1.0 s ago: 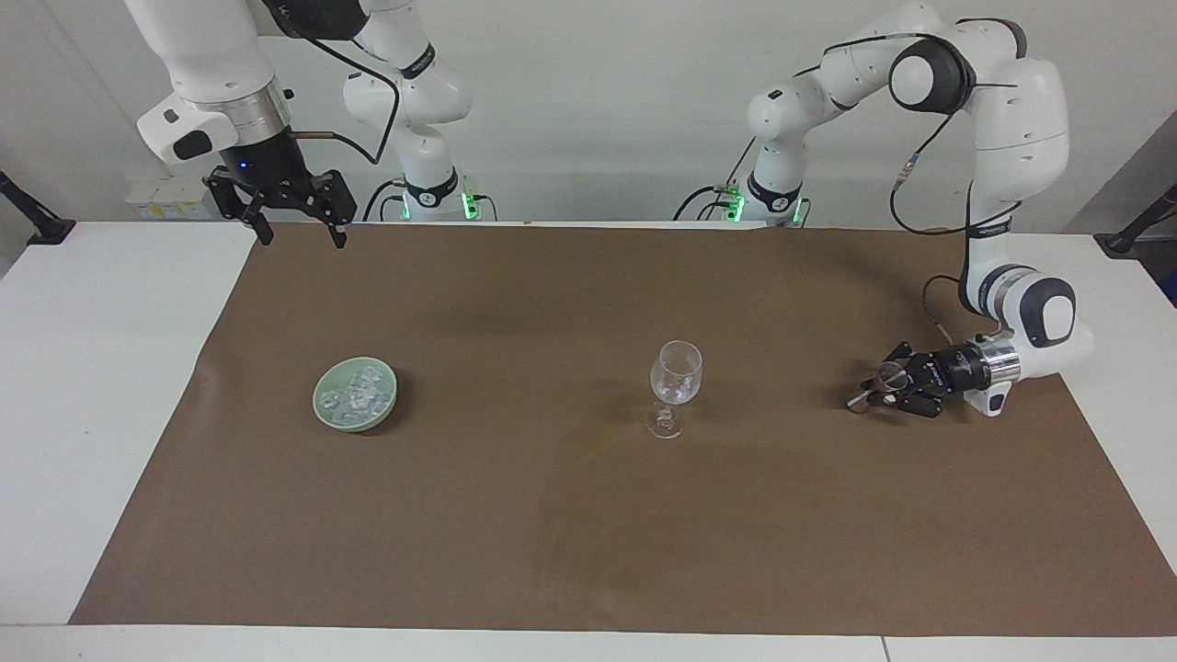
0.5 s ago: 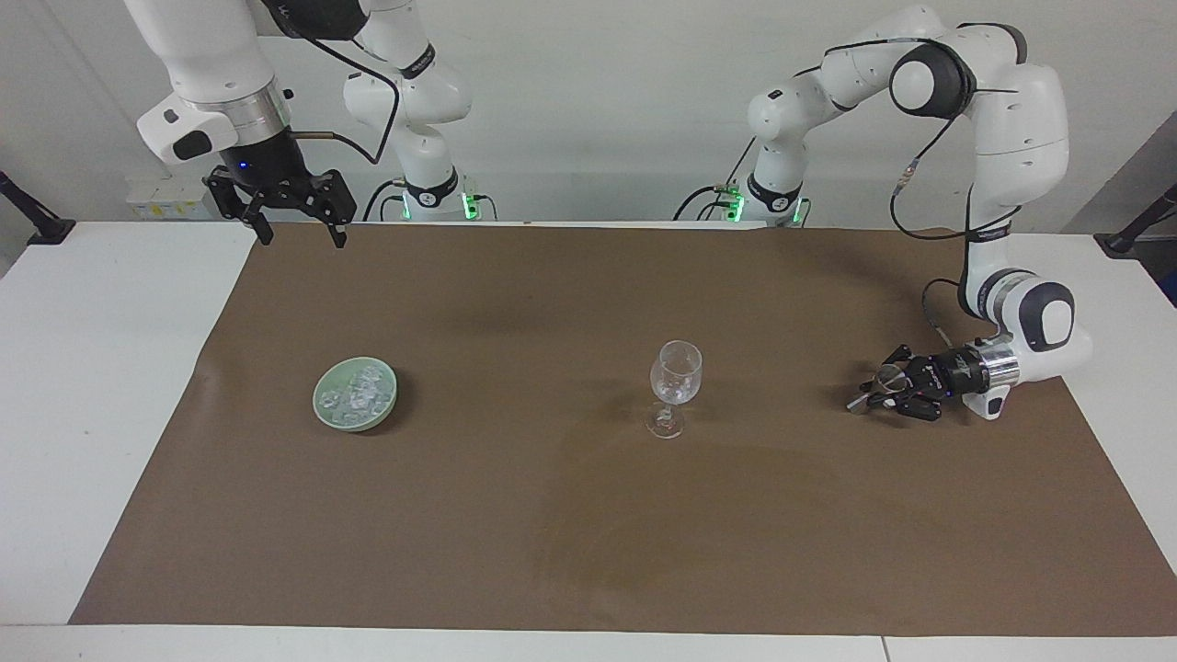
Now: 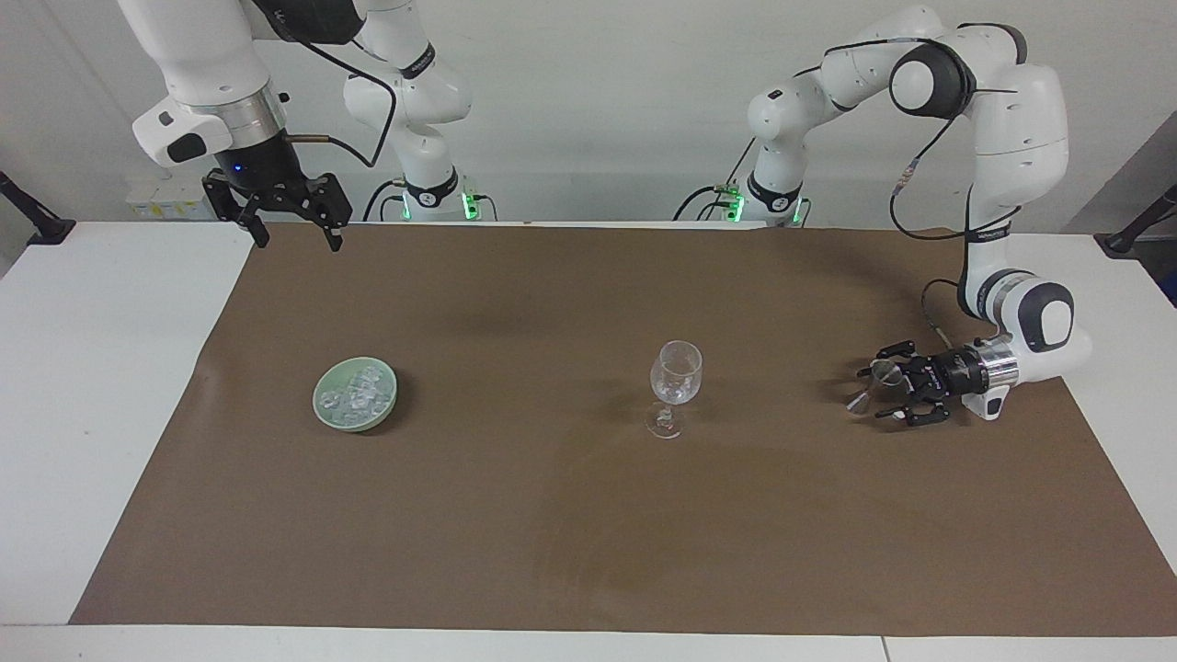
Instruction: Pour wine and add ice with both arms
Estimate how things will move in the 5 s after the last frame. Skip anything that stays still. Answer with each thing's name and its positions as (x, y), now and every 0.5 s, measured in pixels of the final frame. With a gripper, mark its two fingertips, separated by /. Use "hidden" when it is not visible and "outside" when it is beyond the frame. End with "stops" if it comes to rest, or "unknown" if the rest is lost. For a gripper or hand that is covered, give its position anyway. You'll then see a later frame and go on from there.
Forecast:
clear ice cube: (355, 395) (355, 395) (355, 395) (355, 395) (355, 395) (355, 395) (355, 395) (355, 395) (362, 378) (439, 354) (556, 338)
robot's left gripper: (878, 415)/(861, 377) (888, 416)/(867, 369) (914, 404)/(892, 354) (929, 382)/(908, 331) (924, 360)/(920, 319) (948, 339)/(978, 318) (952, 299)/(1006, 289) (959, 283)/(1016, 274) (945, 273)/(1004, 265) (920, 268)/(981, 261) (920, 266)/(982, 260)
robot's right gripper: (266, 244)/(334, 247) (285, 296)/(349, 298) (310, 346)/(369, 346) (314, 377)/(370, 376) (326, 395)/(372, 394) (336, 398)/(372, 397) (343, 398)/(369, 397) (348, 399)/(363, 398) (350, 382)/(366, 382) (473, 345)/(488, 344) (602, 335)/(617, 333)

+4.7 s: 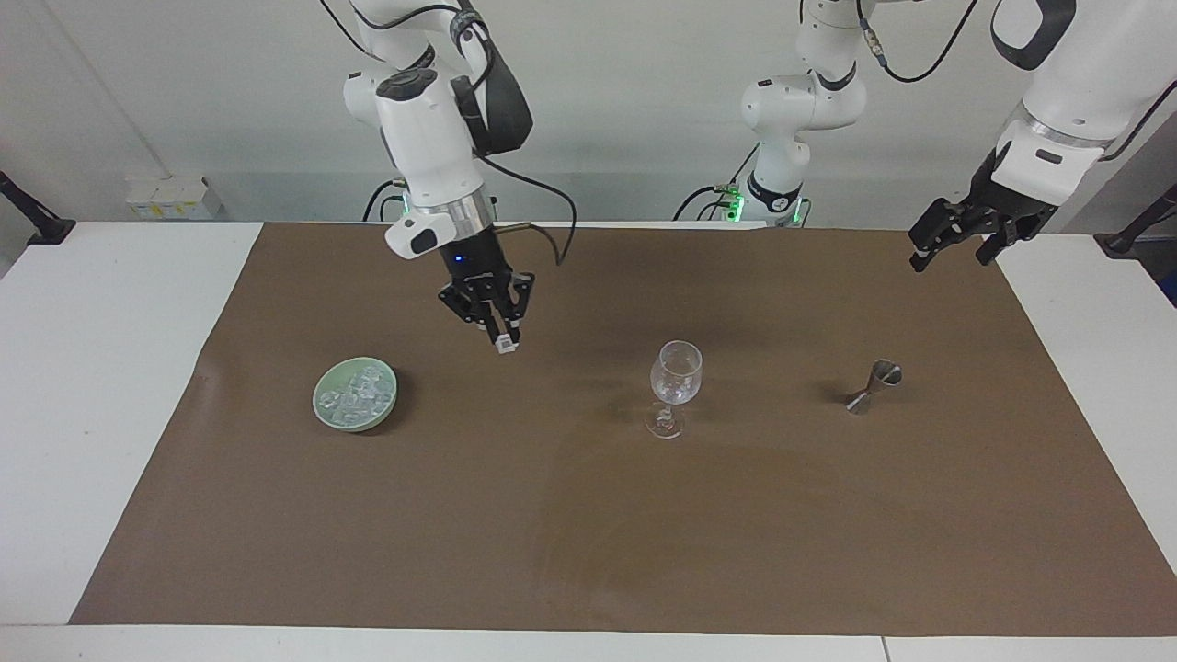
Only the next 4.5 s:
clear ice cube: (506, 342) (602, 334) (665, 331) (677, 357) (675, 387) stops
robot's right gripper: (544, 338)/(559, 337) (630, 330)/(646, 327) (664, 325)/(679, 323) (674, 342)/(689, 340) (662, 341)/(700, 336) (615, 349)/(667, 346) (493, 303)/(549, 306) (437, 243)/(498, 247) (349, 246)/(415, 247) (305, 226)/(372, 230)

